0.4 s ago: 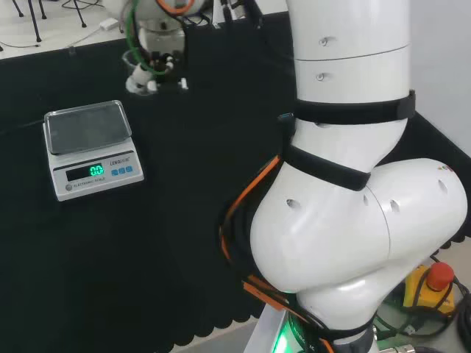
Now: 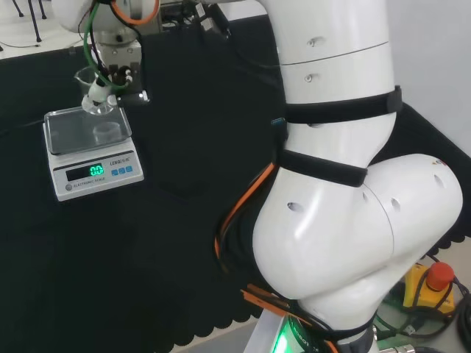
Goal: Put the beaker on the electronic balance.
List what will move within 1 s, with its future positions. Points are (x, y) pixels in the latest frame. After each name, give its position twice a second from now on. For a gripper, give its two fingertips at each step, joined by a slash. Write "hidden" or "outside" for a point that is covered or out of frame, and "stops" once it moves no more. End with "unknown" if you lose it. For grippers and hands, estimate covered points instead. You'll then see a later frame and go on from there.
clear glass beaker: (95, 90) (90, 107) (86, 104)
robot gripper: (88, 104)/(112, 99) (83, 119)/(109, 112) (77, 115)/(110, 106)

